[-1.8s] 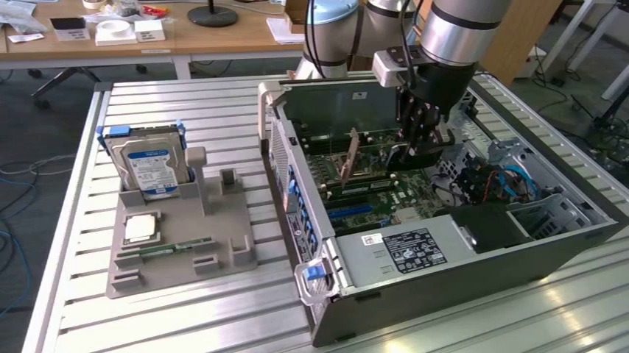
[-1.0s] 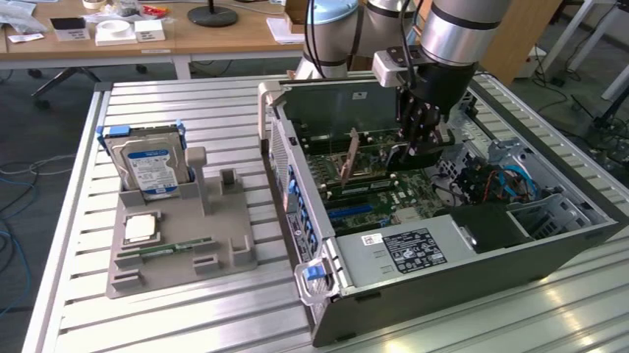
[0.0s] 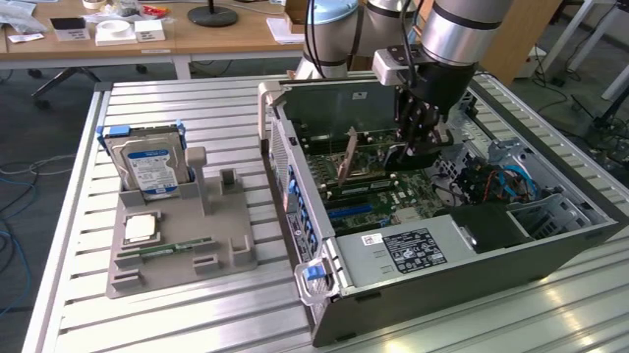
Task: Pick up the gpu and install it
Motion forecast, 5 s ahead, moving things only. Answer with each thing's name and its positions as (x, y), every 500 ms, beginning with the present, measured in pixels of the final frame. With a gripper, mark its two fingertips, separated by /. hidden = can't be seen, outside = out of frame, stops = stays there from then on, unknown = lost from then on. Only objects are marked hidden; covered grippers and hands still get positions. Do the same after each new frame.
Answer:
graphics card with metal bracket: (390, 162) (390, 162) (388, 163) (386, 165) (383, 168) (379, 172) (378, 174) stops
gripper: (400, 153)/(405, 161) (400, 153)/(405, 161) (399, 155)/(404, 163) (397, 157)/(402, 165) (394, 159)/(398, 167) (390, 163)/(395, 171) (388, 165)/(392, 173) stops

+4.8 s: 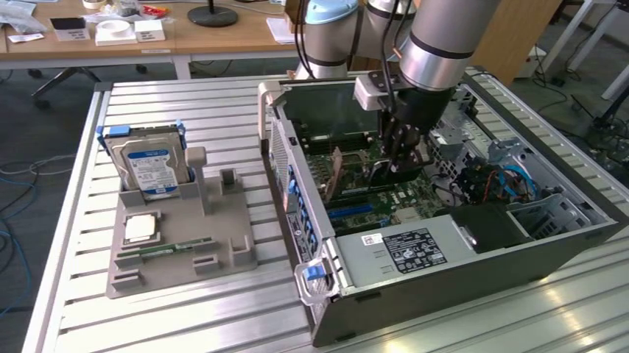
graphics card with metal bracket: (375, 176) (375, 177) (374, 178) (374, 178) (373, 179) (372, 180) (370, 182) (369, 184) (368, 185) stops
gripper: (385, 168)/(389, 176) (385, 169)/(389, 177) (384, 169)/(389, 177) (384, 170)/(389, 178) (384, 171)/(388, 179) (381, 174)/(385, 182) (379, 176)/(383, 184) (377, 178)/(381, 186) (377, 180)/(381, 188) stops

